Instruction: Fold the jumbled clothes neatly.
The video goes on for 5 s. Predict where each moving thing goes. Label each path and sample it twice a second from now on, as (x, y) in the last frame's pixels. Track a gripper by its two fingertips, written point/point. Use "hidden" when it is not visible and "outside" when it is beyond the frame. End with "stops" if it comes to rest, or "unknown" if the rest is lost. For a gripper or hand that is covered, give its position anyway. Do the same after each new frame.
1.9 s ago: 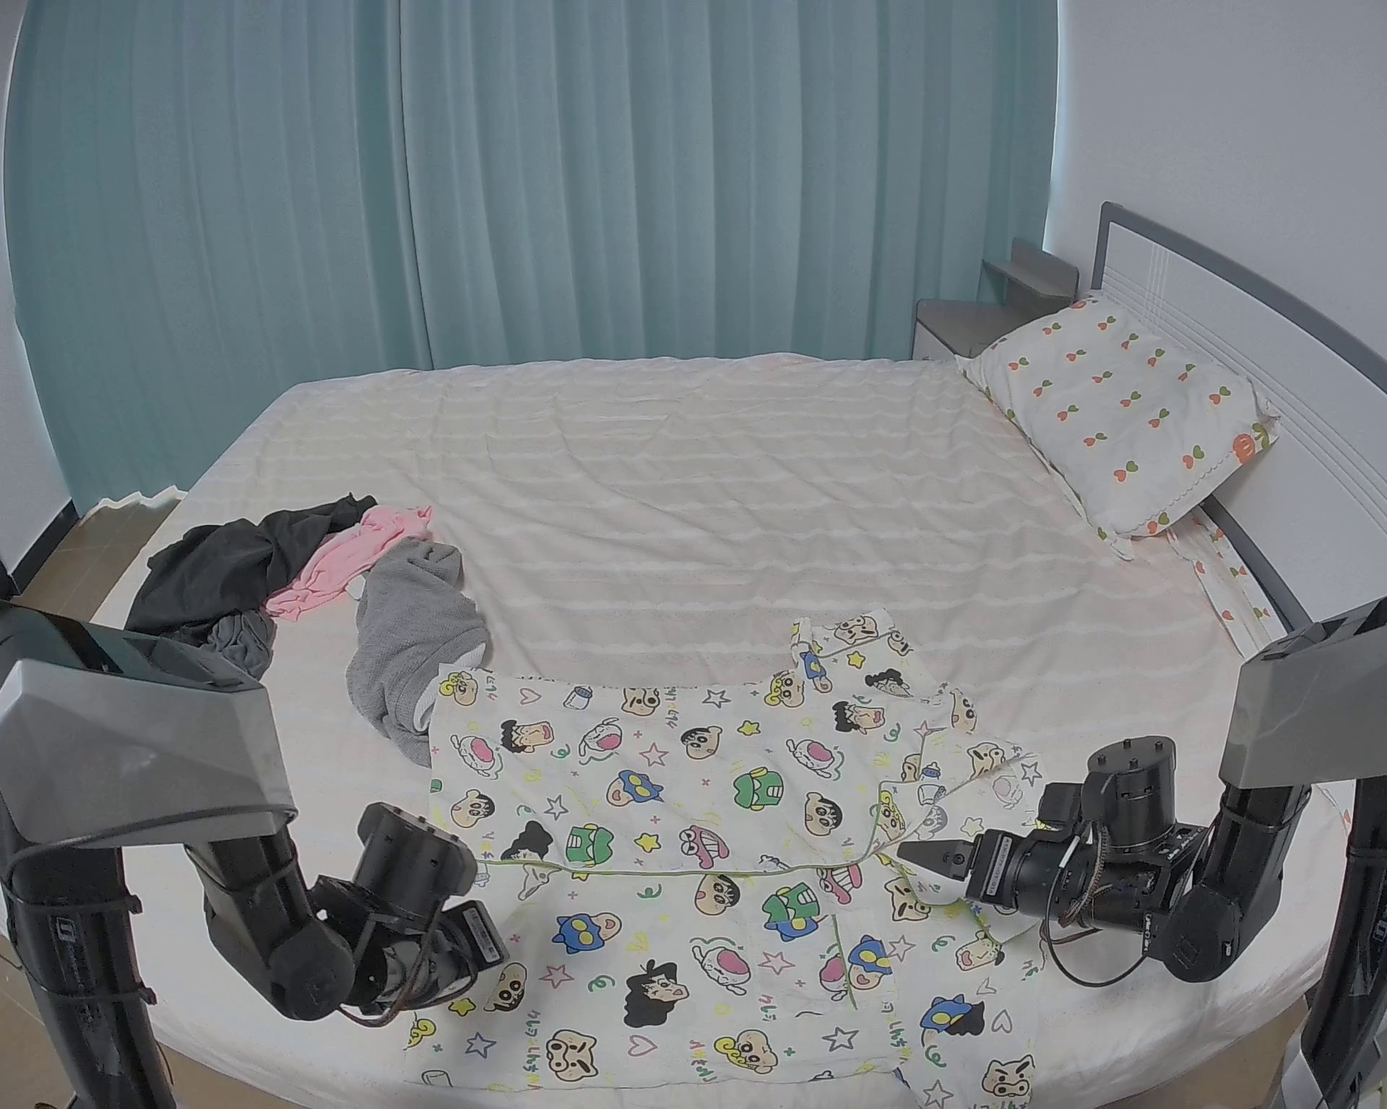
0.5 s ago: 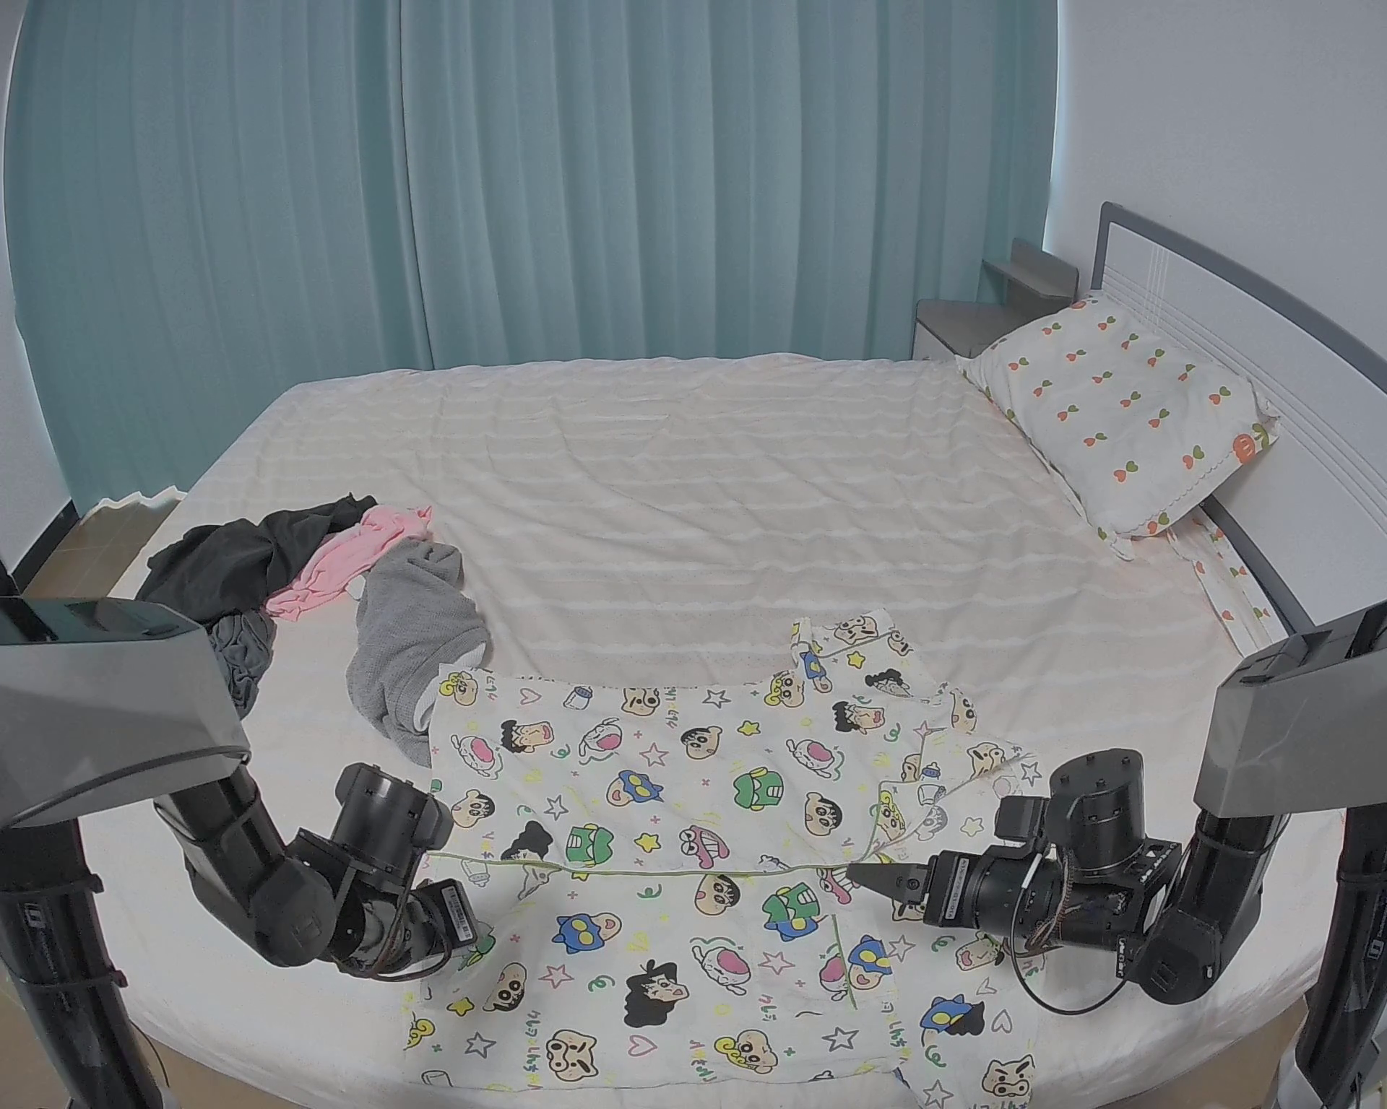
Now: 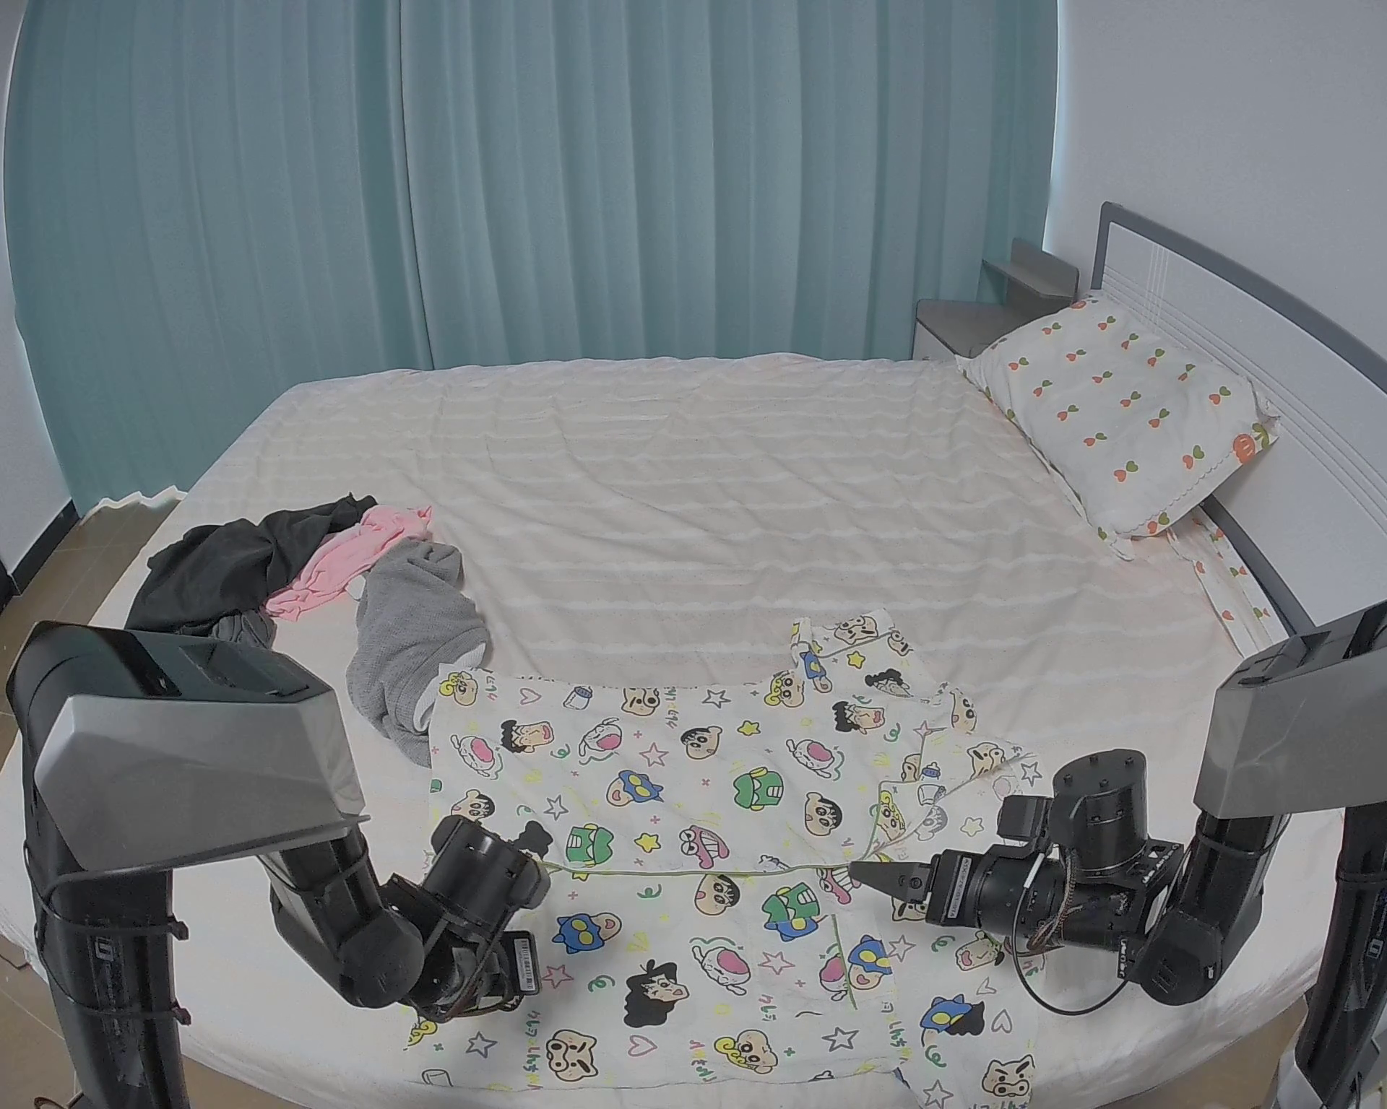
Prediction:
white cartoon-print pajama shirt: (732, 871) (732, 871) (732, 871) (732, 871) (732, 871) (732, 871) (737, 843) (741, 836) (806, 836) (850, 845) (850, 851)
robot's left gripper: (494, 964)/(499, 964) (544, 986)/(549, 986) (535, 1009)/(540, 1009) (566, 1011)/(571, 1011) (554, 982)/(559, 981) (535, 996)/(540, 995) (545, 978)/(549, 976) (519, 952)/(523, 950) (502, 934)/(506, 931) (493, 929)/(497, 927) (492, 942)/(495, 939)
robot's right gripper: (855, 866)/(931, 876) (856, 866)/(931, 877) (856, 867)/(931, 877) (858, 865)/(932, 876) (859, 866)/(934, 877) (857, 876)/(933, 886) (854, 883)/(931, 891) (836, 887)/(916, 892) (769, 917)/(852, 923) (649, 985)/(748, 981) (564, 1023)/(674, 1015)

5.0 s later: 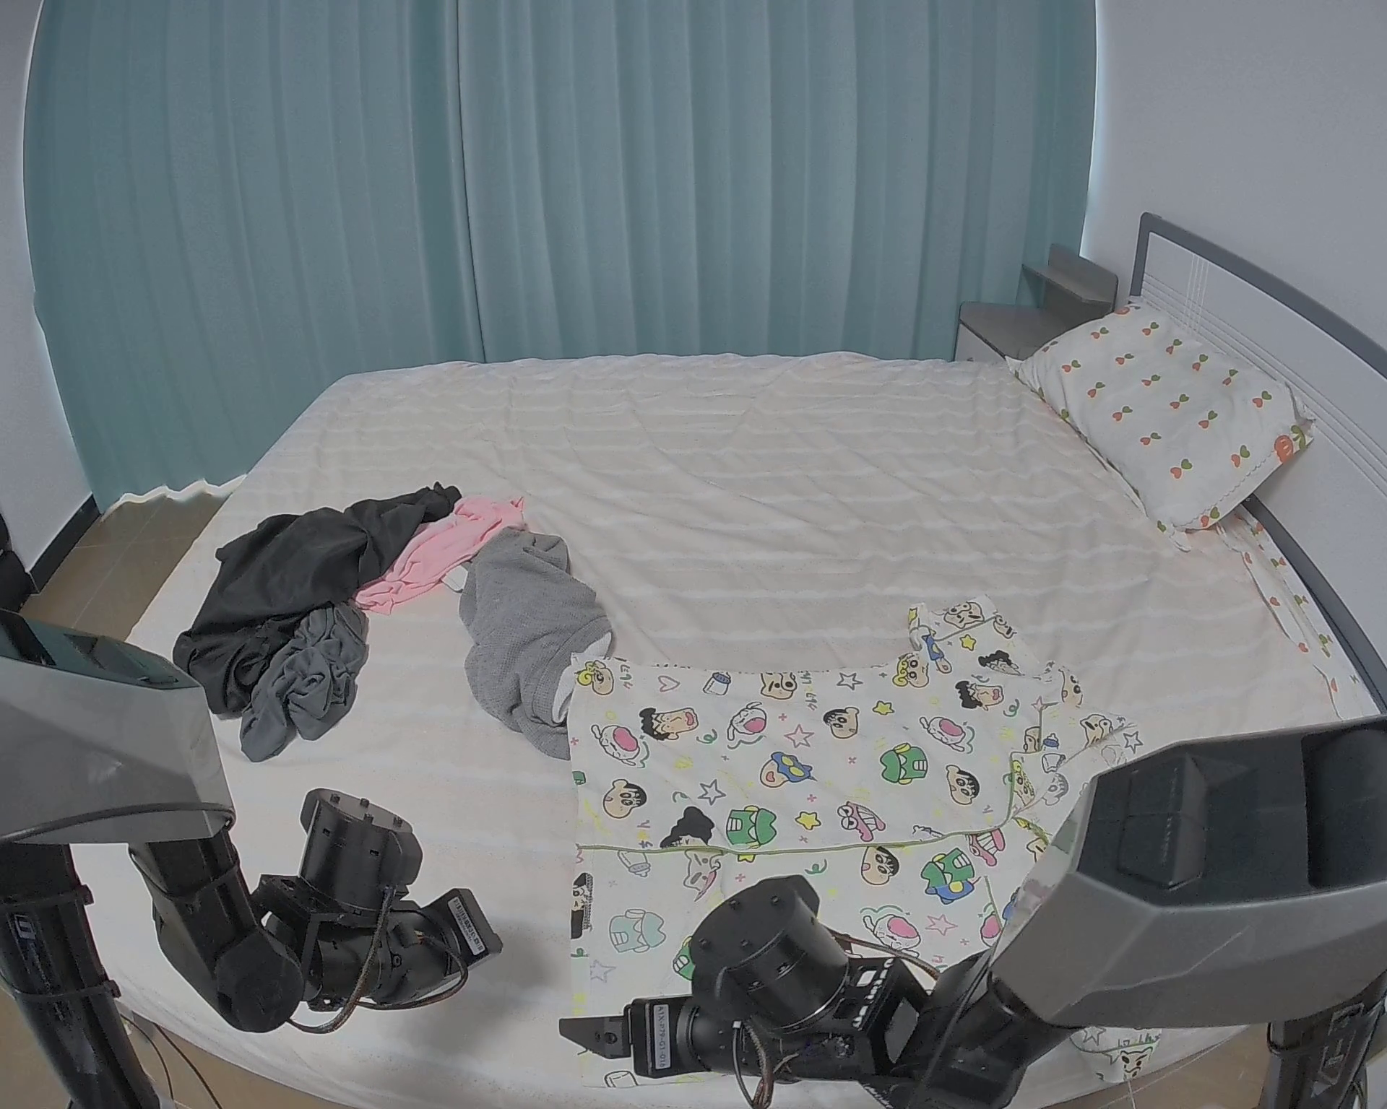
robot's left gripper: (492, 942)/(495, 939) (478, 928)/(481, 925) (473, 925)/(476, 922) (472, 927)/(476, 925) (474, 930)/(477, 928) (474, 932)/(477, 929) (474, 932)/(478, 930) (514, 928)/(518, 926) (582, 911)/(587, 909) (607, 902)/(611, 901) (504, 840)/(508, 838)
robot's right gripper: (564, 1023)/(674, 1015) (569, 998)/(681, 996) (612, 969)/(724, 971) (666, 963)/(696, 965) (696, 962)/(700, 962) (703, 953)/(708, 954) (708, 946)/(713, 947) (703, 959)/(708, 960) (725, 965)/(737, 967) (705, 945)/(821, 952) (622, 941)/(744, 939)

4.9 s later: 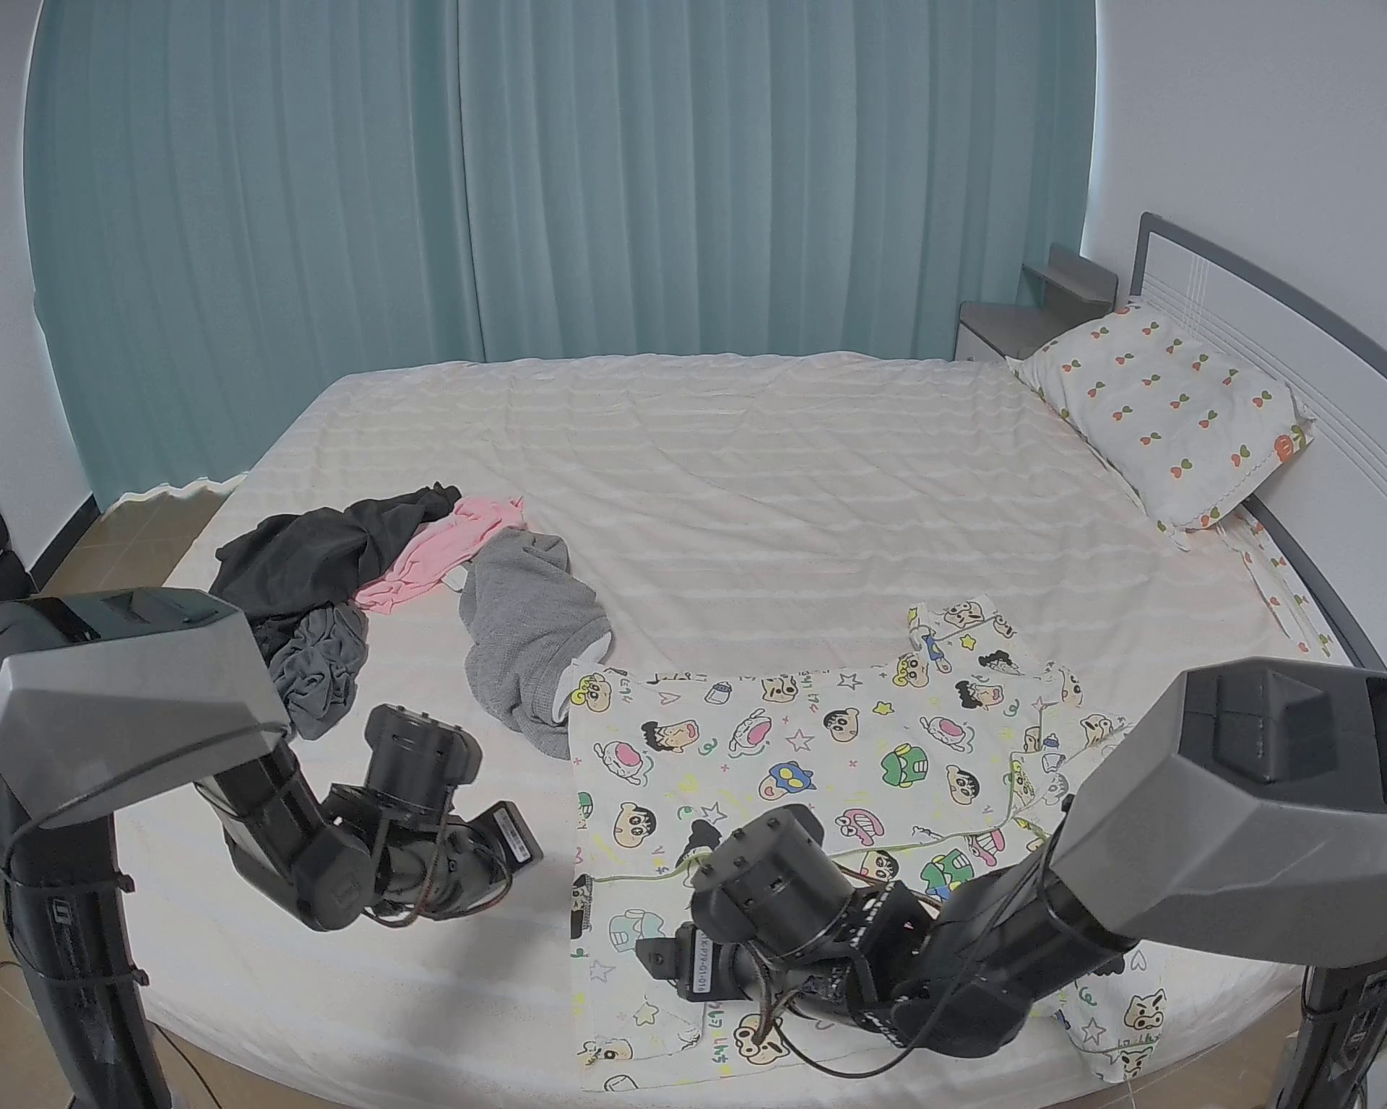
robot's left gripper: (518, 854)/(522, 852) (483, 811)/(486, 808) (480, 808)/(483, 805) (481, 810)/(484, 807) (494, 823)/(497, 820) (532, 860)/(536, 858) (532, 861)/(535, 859) (552, 891)/(555, 889) (591, 944)/(595, 943) (617, 967)/(622, 967) (621, 997)/(626, 998)
robot's right gripper: (638, 940)/(759, 939) (577, 946)/(693, 937) (543, 952)/(648, 941) (593, 998)/(700, 976) (658, 992)/(762, 955) (719, 947)/(824, 916) (724, 928)/(834, 898) (746, 932)/(856, 892) (737, 933)/(847, 894) (743, 965)/(852, 921) (757, 1002)/(868, 952)

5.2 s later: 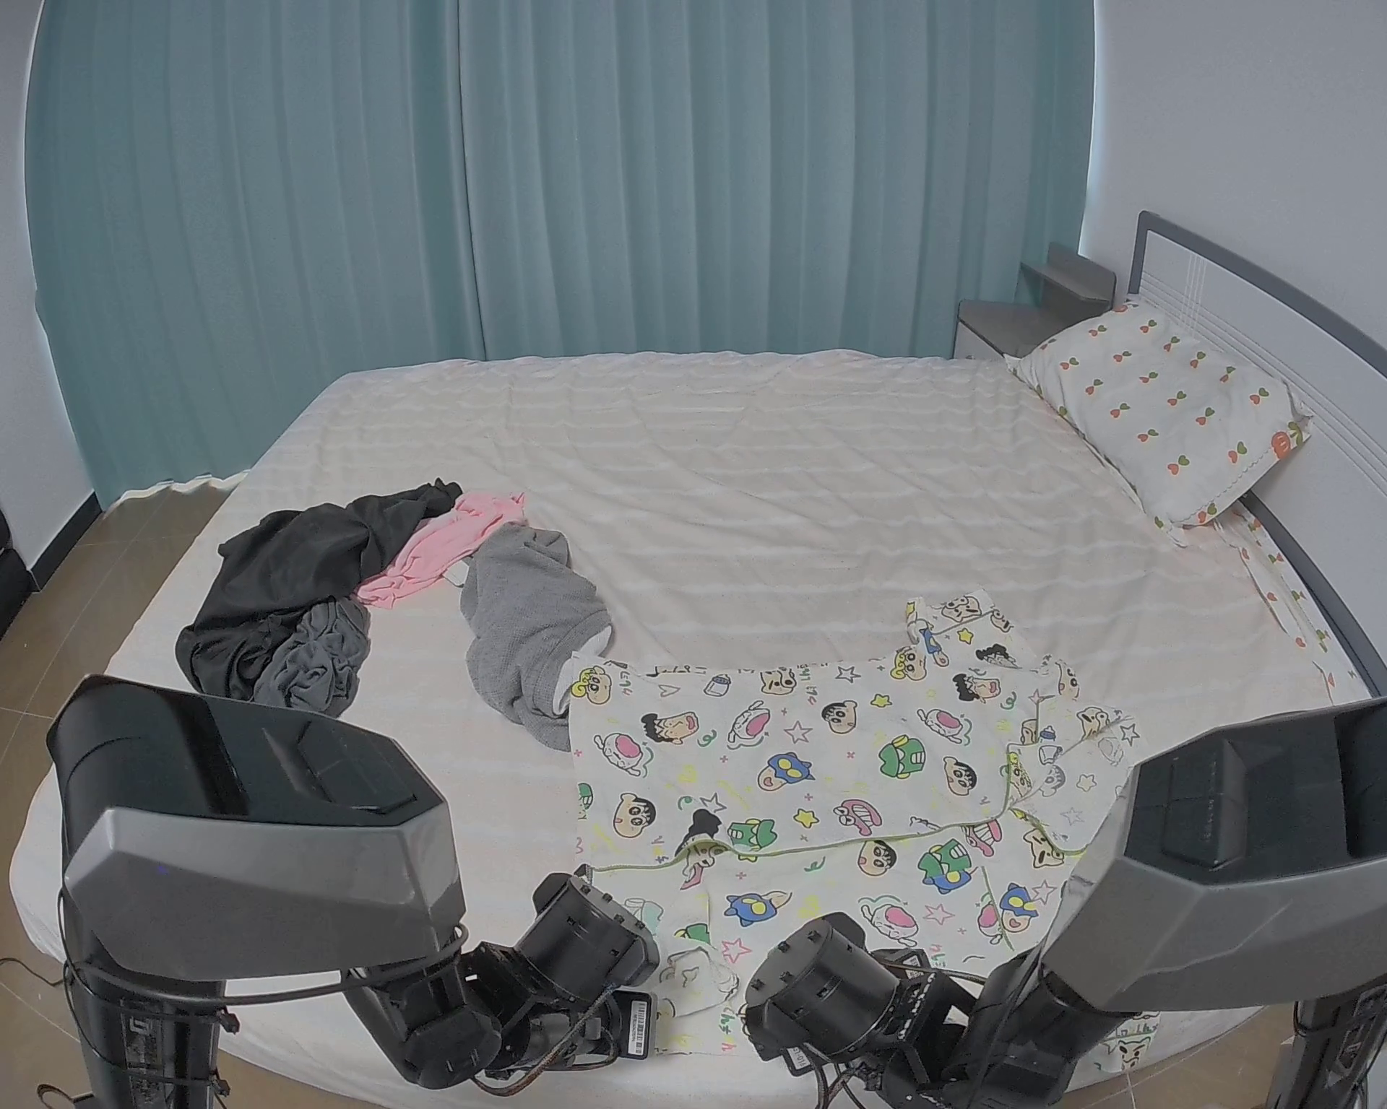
robot's left gripper: (616, 1010)/(621, 1011) (627, 940)/(643, 939) (603, 935)/(703, 904) (644, 946)/(728, 873) (659, 929)/(754, 864) (665, 939)/(757, 878) (667, 926)/(757, 863) (690, 913)/(696, 909) (655, 908)/(659, 906) (617, 836)/(622, 834) (581, 906)/(638, 878)
robot's right gripper: (762, 1006)/(876, 956) (746, 985)/(864, 940) (766, 969)/(885, 929) (824, 961)/(944, 933) (863, 931)/(975, 916) (869, 940)/(976, 928) (874, 952)/(980, 937) (875, 953)/(981, 938) (879, 953)/(985, 937) stops

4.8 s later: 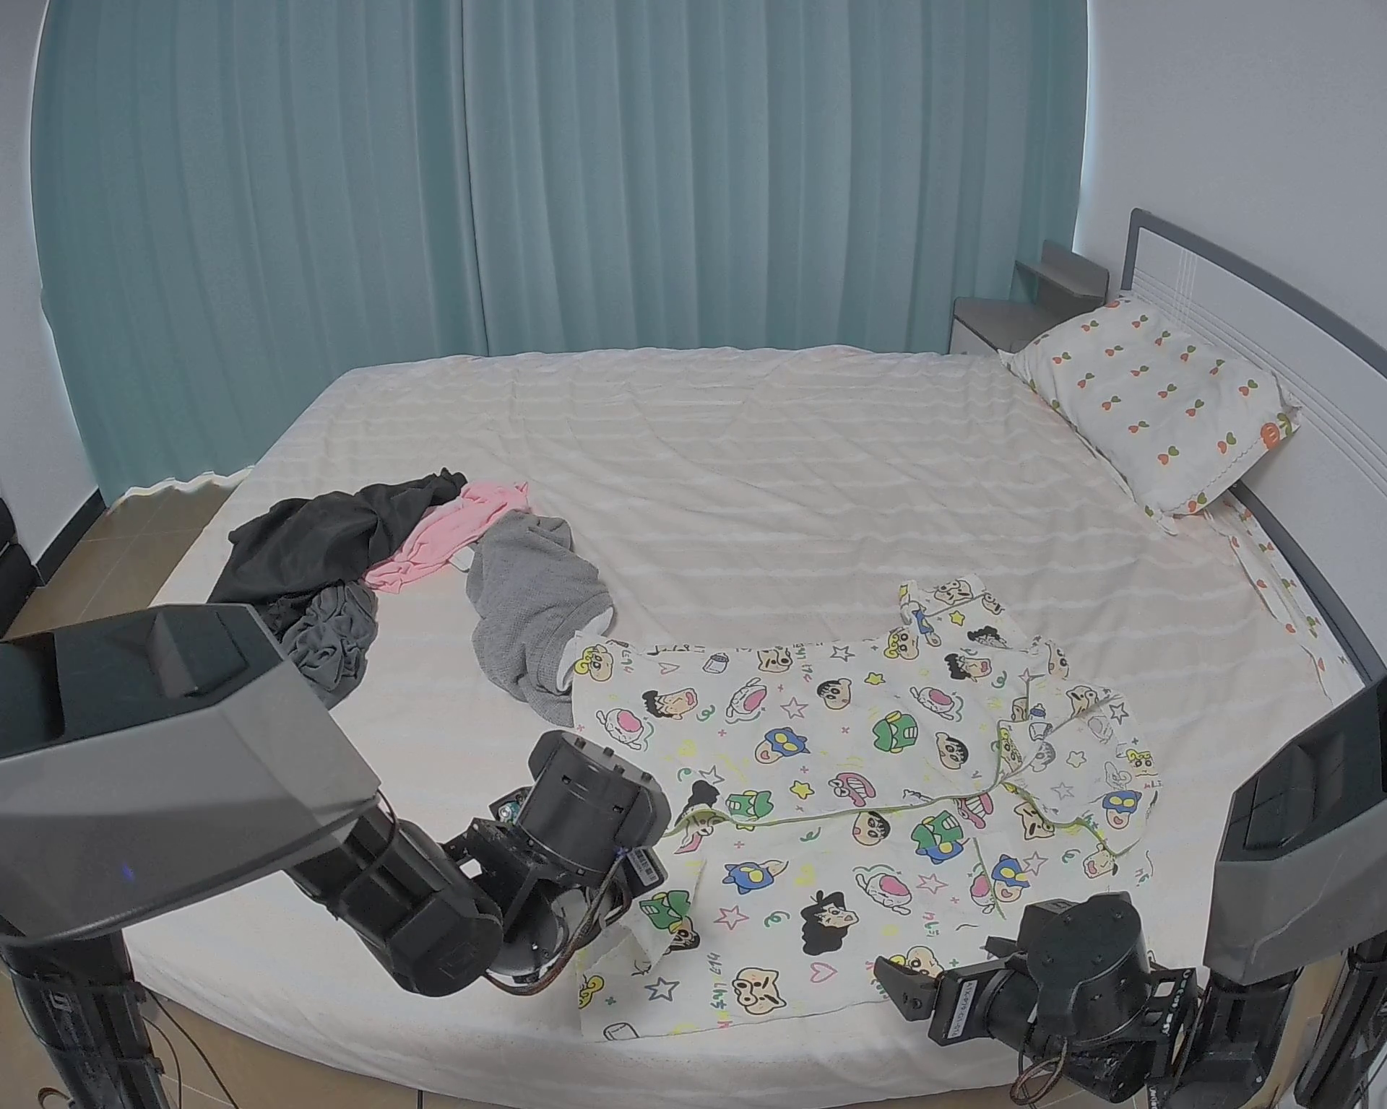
white cartoon-print pajama shirt: (854, 819) (854, 819) (854, 819) (854, 819) (854, 819) (854, 819) (853, 818) (852, 818) (852, 819) (849, 801) (846, 777)
robot's left gripper: (601, 870)/(607, 867) (575, 925)/(675, 875) (628, 932)/(724, 878) (644, 913)/(722, 868) (619, 883)/(623, 881) (615, 818)/(620, 817) (581, 822)/(585, 821) (522, 833)/(602, 827) (467, 831)/(562, 807) (483, 896)/(556, 844) (487, 906)/(546, 836)
robot's right gripper: (885, 958)/(990, 942) (885, 962)/(990, 946) (883, 955)/(988, 940) (881, 953)/(986, 939) (880, 954)/(985, 940) (880, 954)/(985, 939) (880, 954)/(985, 939) (880, 953)/(985, 939) (911, 911)/(1005, 905) (956, 870)/(1038, 869) (951, 877)/(1035, 876)

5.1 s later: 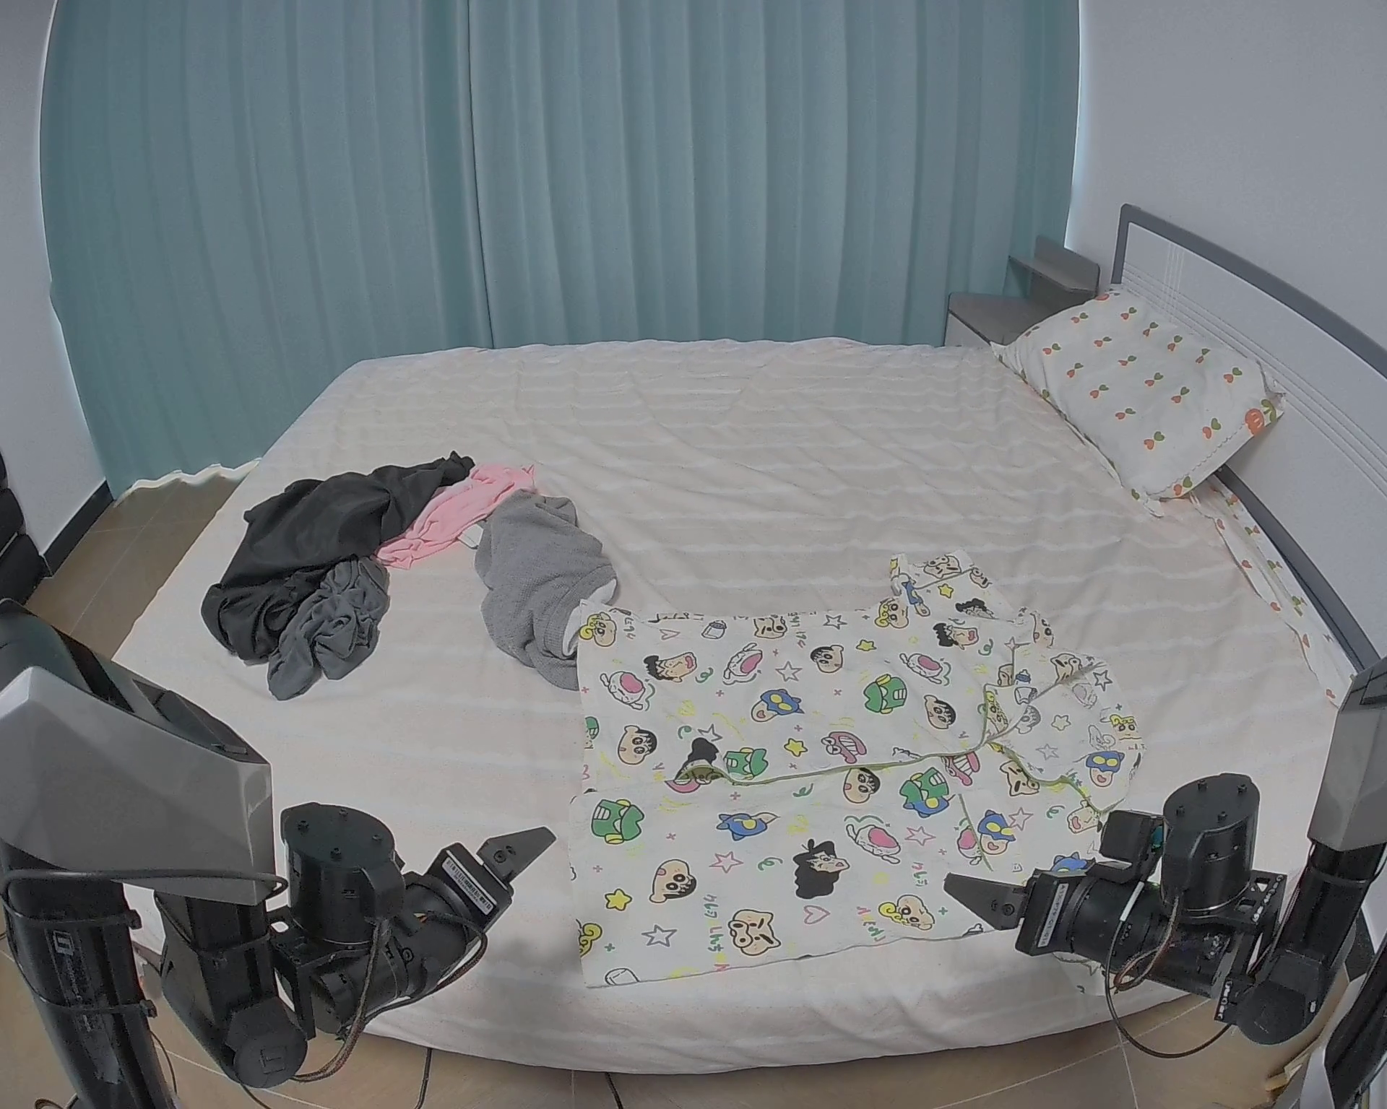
white cartoon-print pajama shirt: (845, 773) (806, 780) (741, 782) stops
robot's left gripper: (491, 907)/(550, 838) (514, 923)/(577, 857) (489, 973)/(570, 931) (428, 988)/(522, 969) (426, 984)/(519, 966) (435, 942)/(529, 929) (432, 937)/(529, 944) (445, 924)/(537, 929) (488, 938)/(493, 939) (466, 935)/(471, 935) (456, 923)/(461, 922)
robot's right gripper: (953, 877)/(1037, 876) (981, 863)/(1062, 870) (977, 875)/(1058, 880) (974, 878)/(1055, 882) (966, 885)/(1048, 888) (964, 886)/(1046, 888) (963, 889)/(1046, 891) (962, 891)/(1045, 893) (973, 910)/(1056, 913) (998, 960)/(1073, 941) (966, 983)/(1036, 947)

